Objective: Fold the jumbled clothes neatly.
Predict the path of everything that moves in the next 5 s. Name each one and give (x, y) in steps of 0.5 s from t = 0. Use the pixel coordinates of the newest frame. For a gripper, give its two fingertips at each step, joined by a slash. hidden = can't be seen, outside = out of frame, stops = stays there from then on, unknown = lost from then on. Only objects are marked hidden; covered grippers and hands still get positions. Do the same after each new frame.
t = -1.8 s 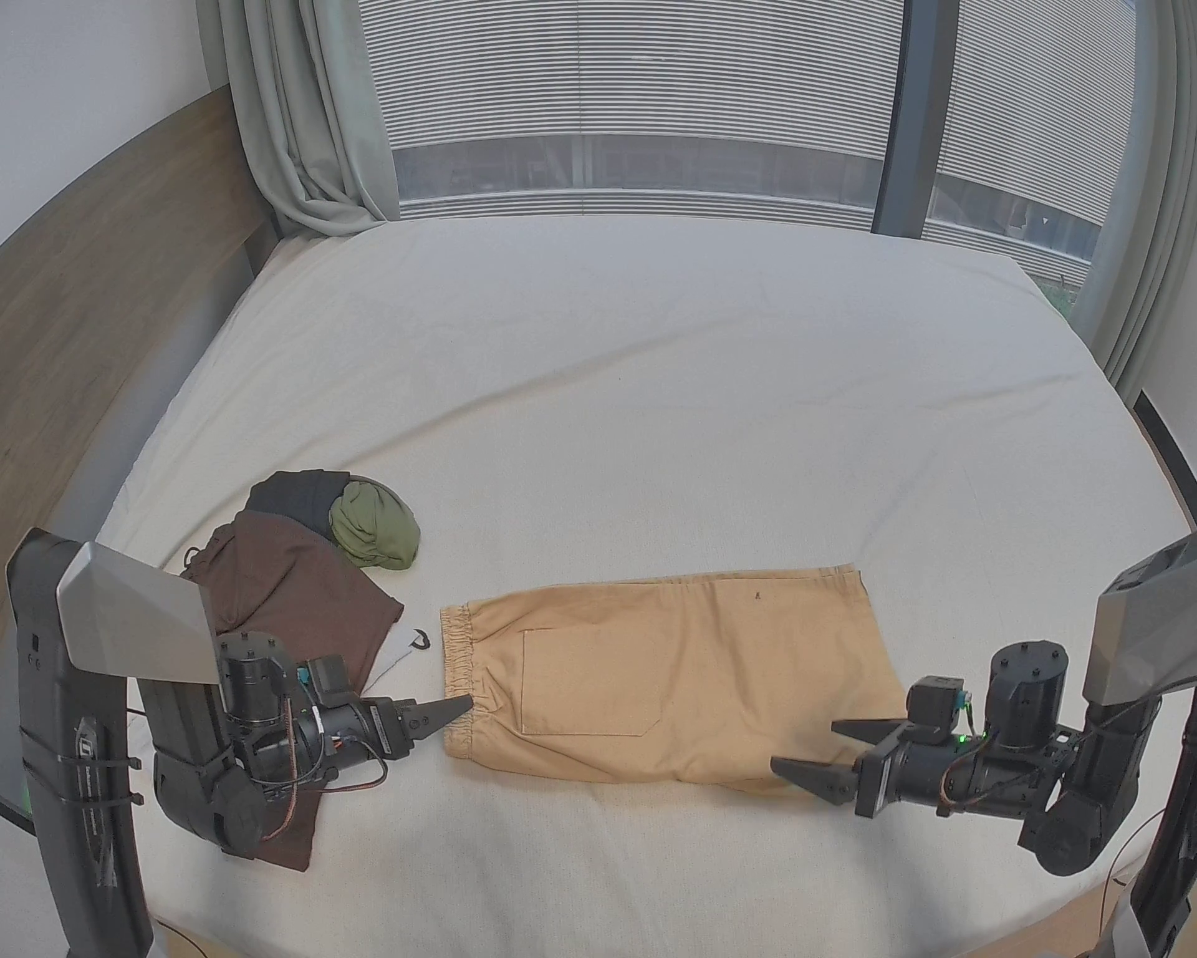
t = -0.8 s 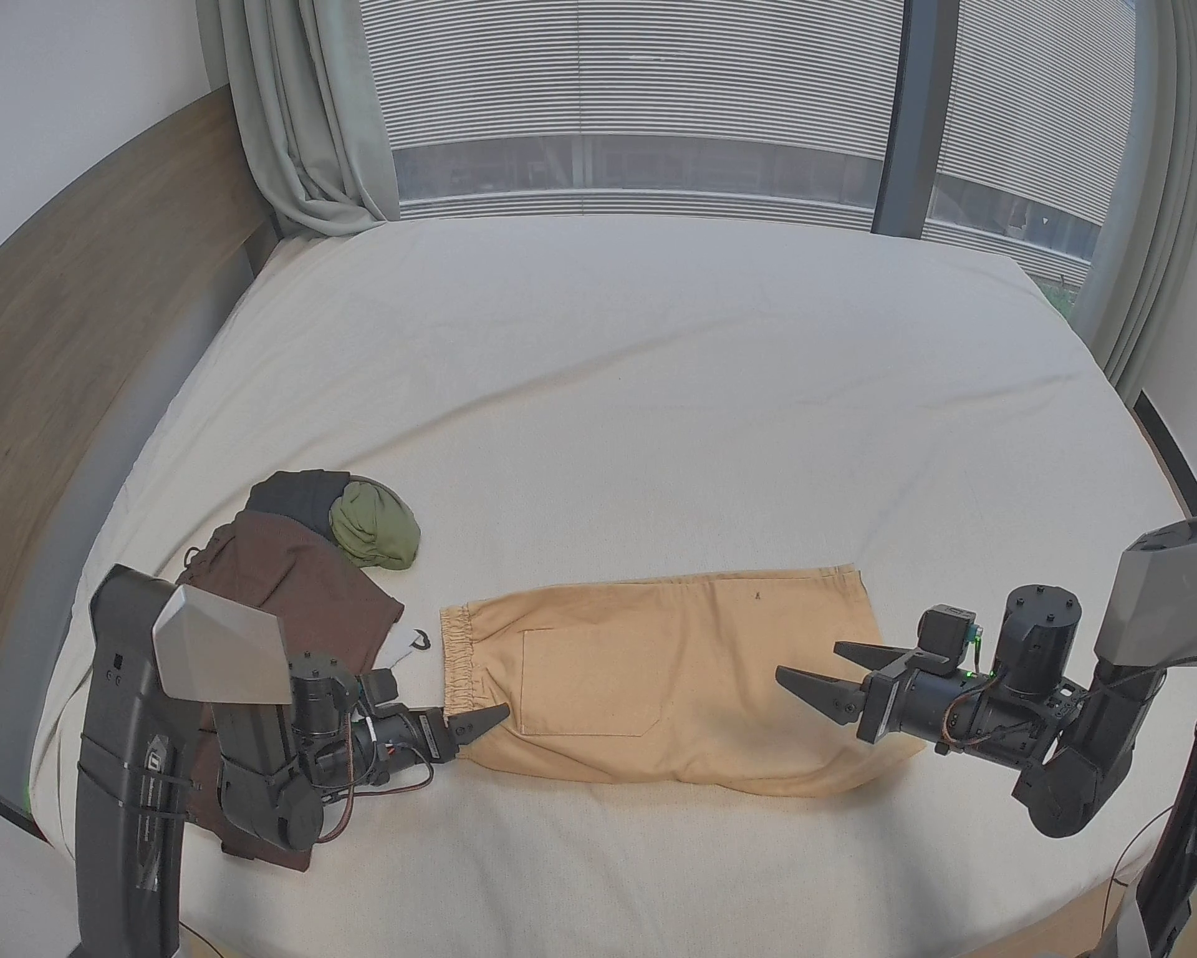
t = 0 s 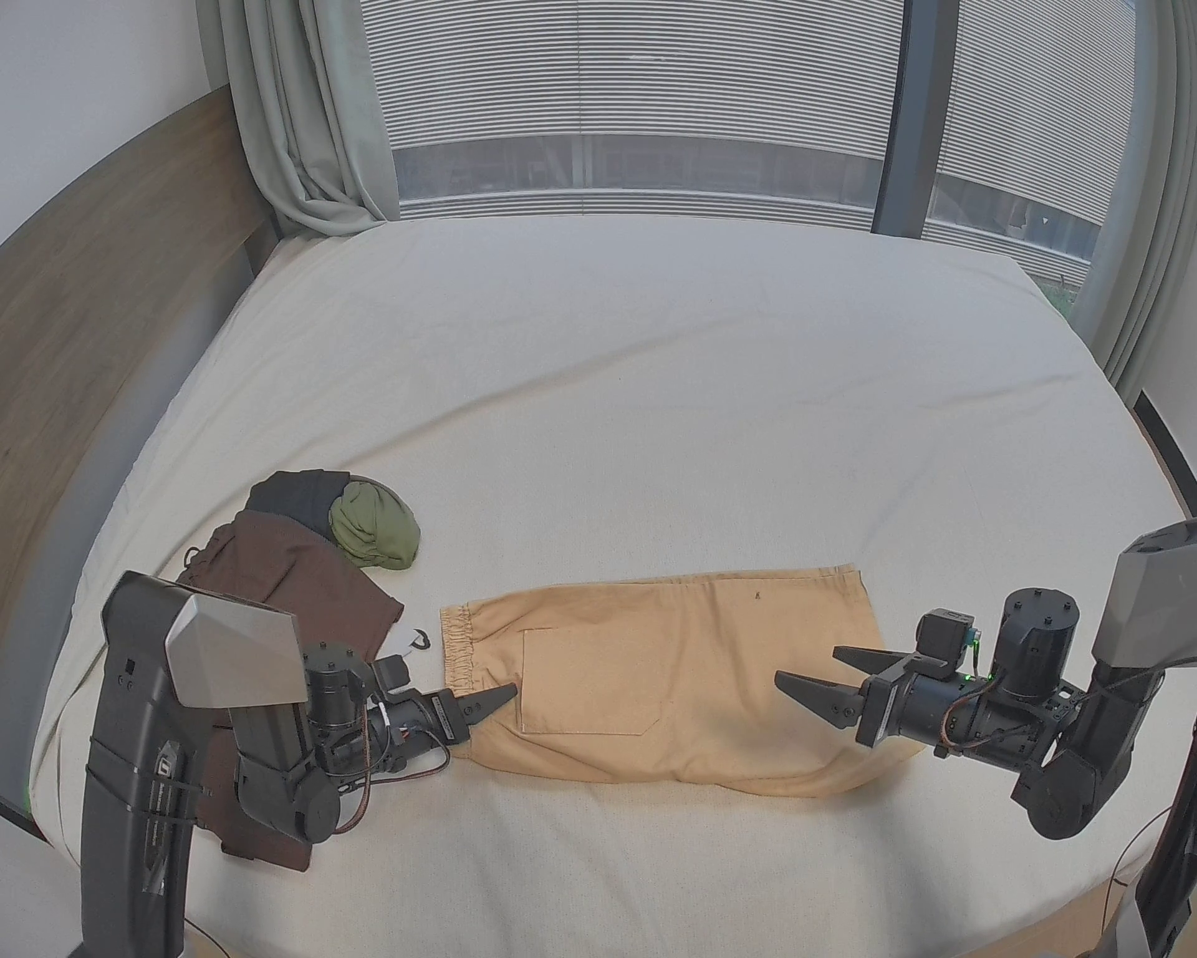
tan shorts: (685, 681) (681, 683) (675, 685) (653, 686) (628, 688) (599, 690) (582, 692) (585, 693) (600, 694) (621, 693) (647, 692)
robot's left gripper: (469, 695)/(514, 687) (480, 700)/(486, 698) (470, 691)/(477, 690) (454, 682)/(461, 680) (415, 668)/(421, 665) (381, 663)/(387, 661) (360, 664)/(365, 661) (370, 661)/(375, 659) (419, 655)/(425, 654) (469, 642)/(475, 641) (545, 637)/(552, 635)

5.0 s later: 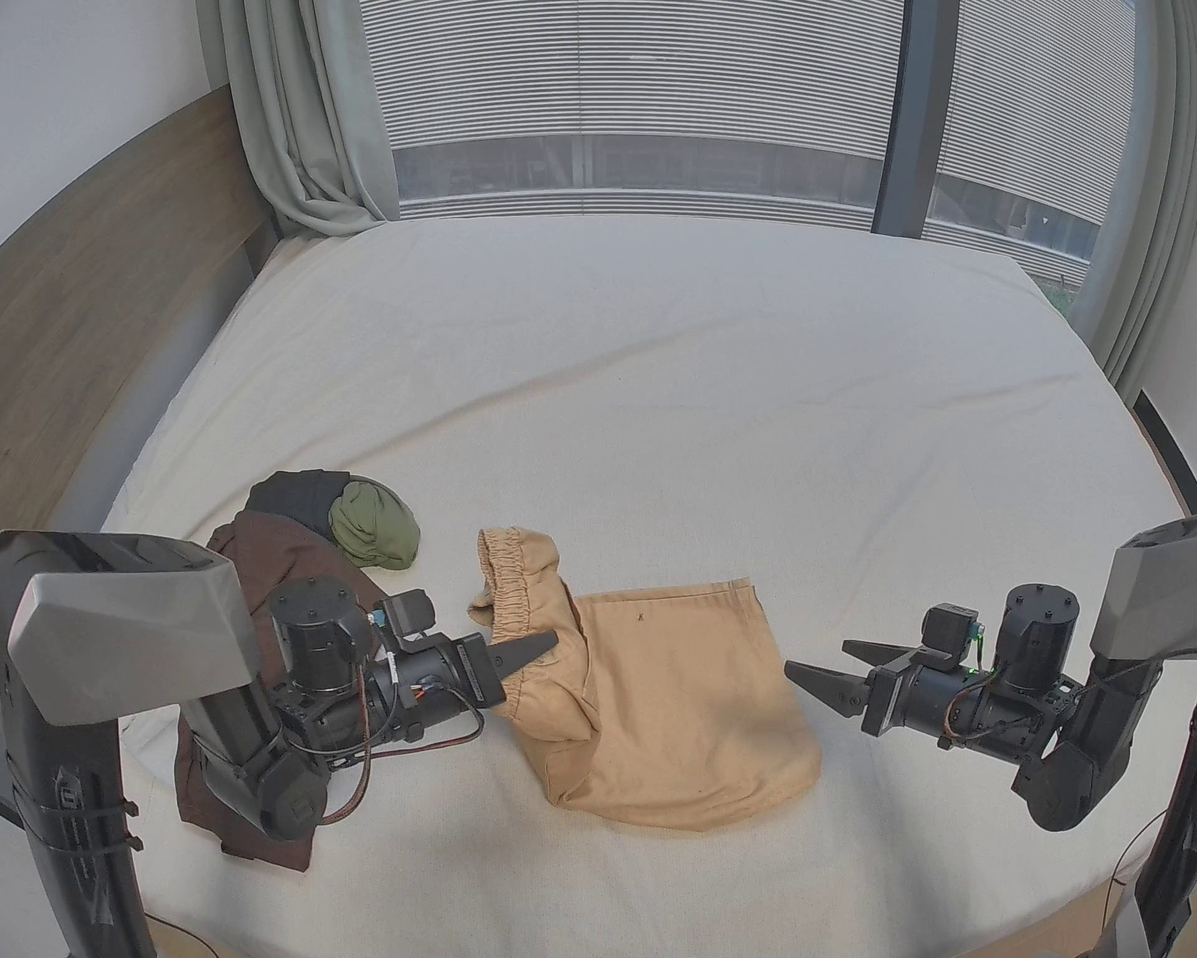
tan shorts: (647, 692) (666, 692) (676, 696) (681, 701) (685, 704) stops
robot's left gripper: (545, 637)/(552, 635) (604, 646)/(611, 645) (656, 653)/(663, 651) (683, 670)/(691, 669) (657, 677)/(715, 666) (620, 675)/(678, 667) (519, 644)/(573, 634) (435, 637)/(480, 628) (411, 643)/(462, 650) (401, 650)/(456, 666) (404, 661)/(459, 679)
robot's right gripper: (790, 662)/(847, 641) (809, 635)/(864, 620) (817, 619)/(872, 608) (821, 614)/(875, 604) (821, 617)/(875, 607) (818, 622)/(872, 611) (813, 630)/(868, 618) (808, 634)/(863, 621) (805, 652)/(859, 636) (798, 687)/(853, 672) (795, 732)/(851, 718)

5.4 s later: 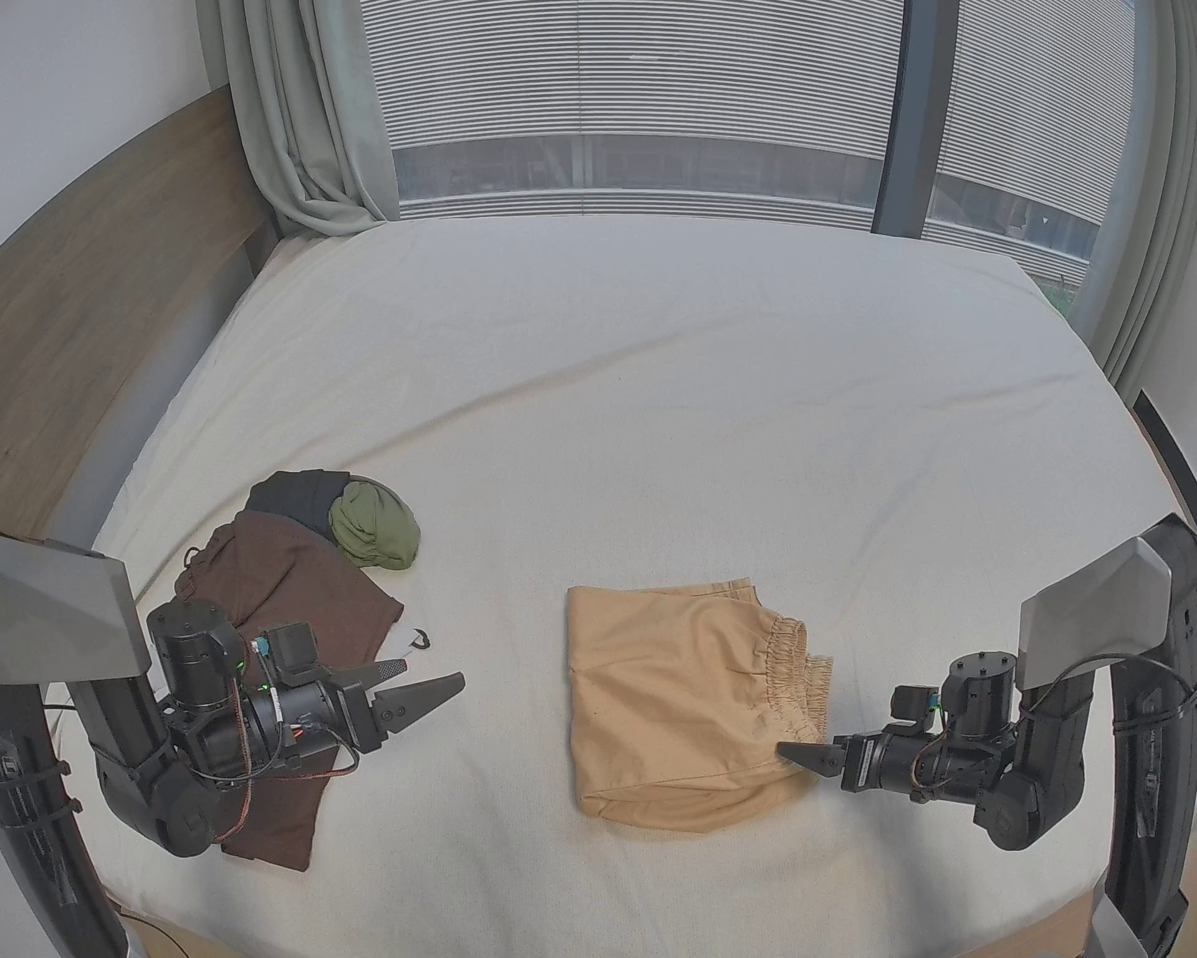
tan shorts: (692, 705) (692, 705) (692, 705) (693, 705) (694, 704) (691, 704) (685, 702) (681, 690) (679, 662) (679, 604) (672, 546)
robot's right gripper: (784, 743)/(839, 735) (757, 750)/(810, 754) (739, 750)/(790, 756) (738, 747)/(790, 753) (761, 752)/(771, 753) (756, 753)/(767, 754) (739, 738)/(750, 738) (734, 703)/(744, 702) (731, 647)/(740, 646) (724, 575)/(733, 575) (718, 506)/(727, 508)

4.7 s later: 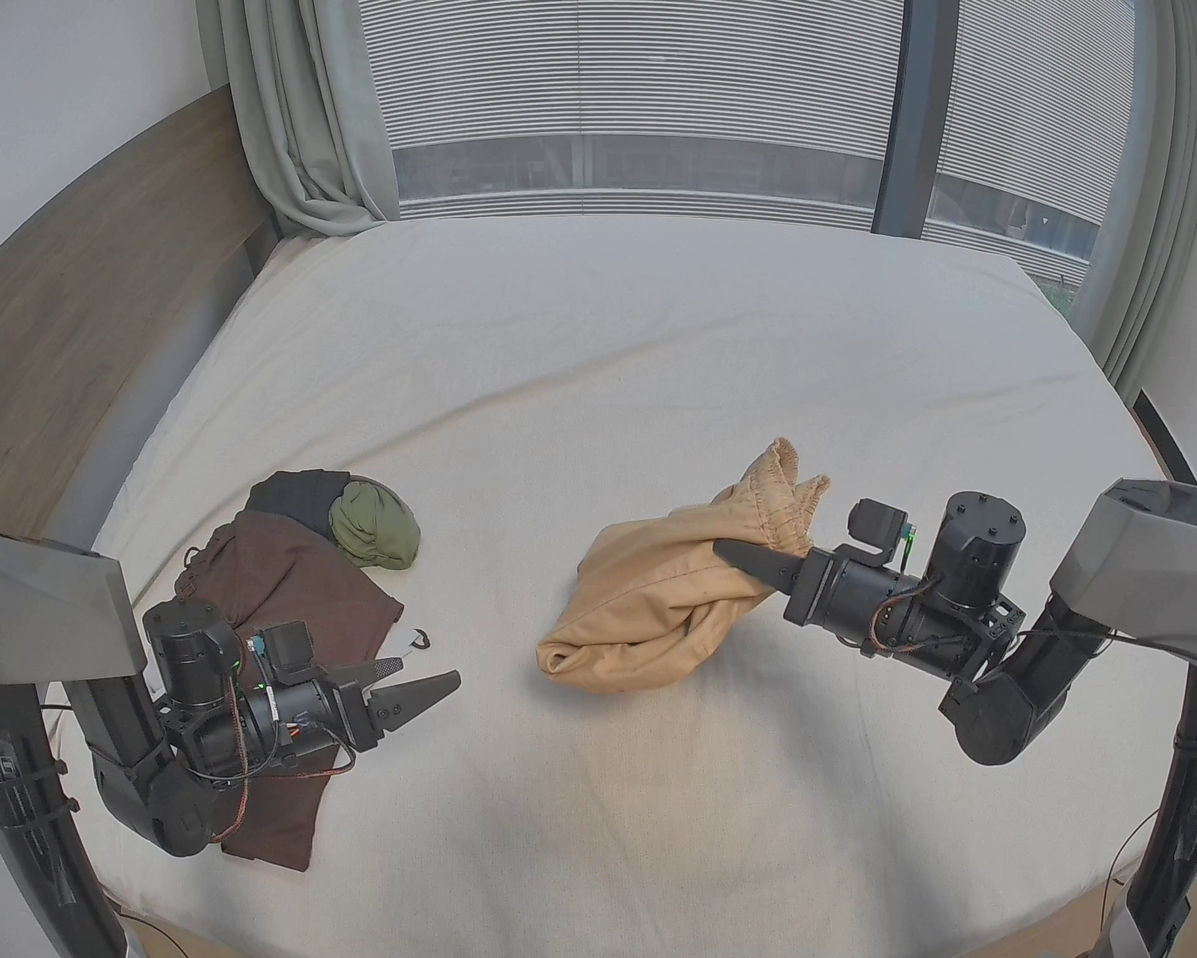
tan shorts: (675, 573) (670, 523) (661, 531) (665, 514) (664, 460) (655, 486) (657, 543) (668, 552) stops
robot's right gripper: (721, 539)/(730, 540) (712, 482)/(721, 485) (698, 500)/(707, 503) (702, 477)/(711, 480) (701, 413)/(710, 418) (689, 429)/(698, 433) (705, 562)/(715, 564) (712, 598)/(722, 600) (709, 581)/(757, 590) (754, 512)/(802, 527) (704, 514)/(756, 526)

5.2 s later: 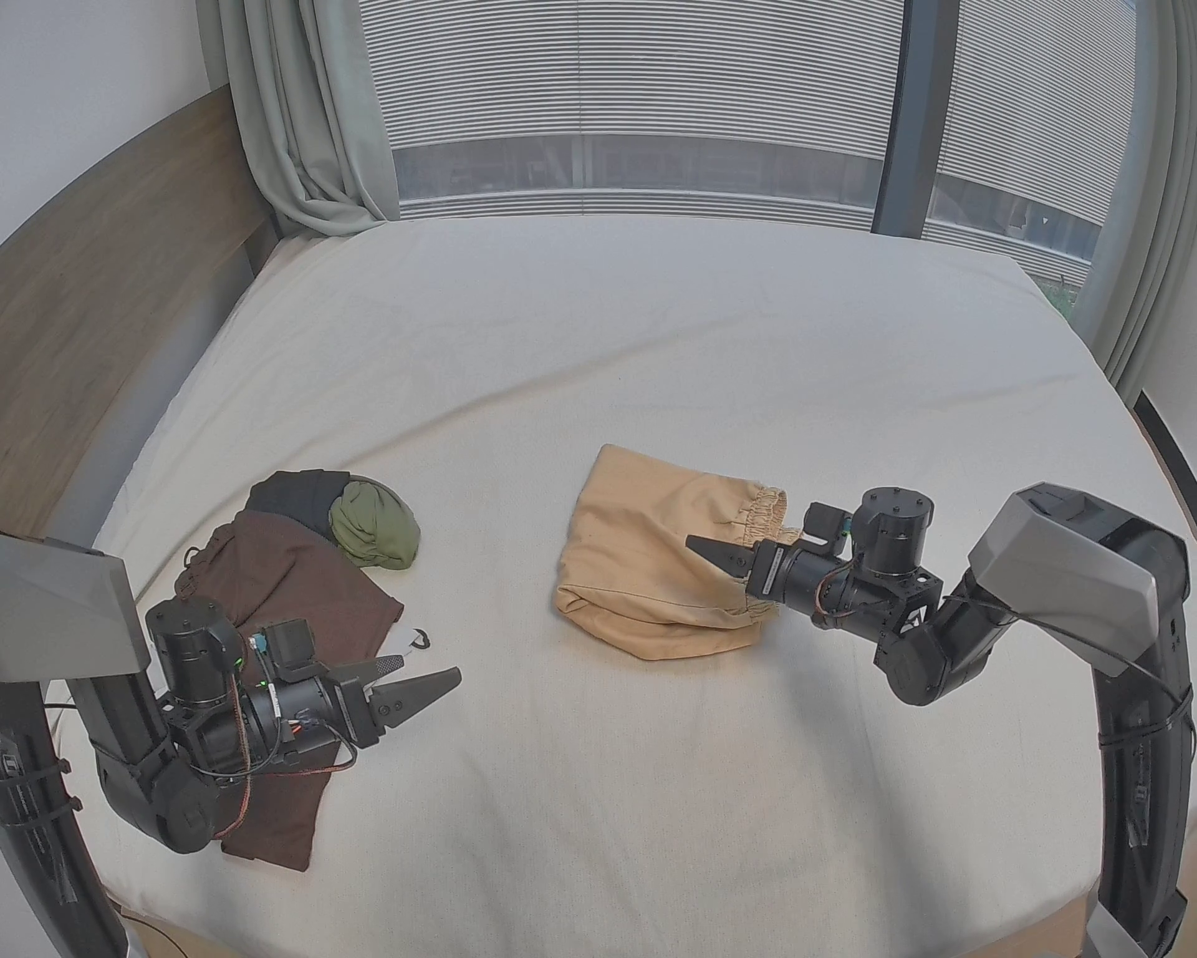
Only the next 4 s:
robot's left gripper: (401, 658)/(456, 674) (402, 658)/(456, 674) (399, 645)/(454, 663) (433, 619)/(490, 653) (419, 615)/(472, 677) (340, 637)/(388, 727) (219, 718)/(250, 826) (129, 811)/(172, 927) (89, 803)/(162, 878)
robot's right gripper: (695, 534)/(747, 545) (694, 582)/(747, 588) (716, 533)/(770, 544) (846, 484)/(902, 486) (979, 487)/(1030, 485) (1049, 590)/(1088, 561) (1119, 742)/(1145, 670) (1093, 876)/(1134, 785) (1144, 784)/outside

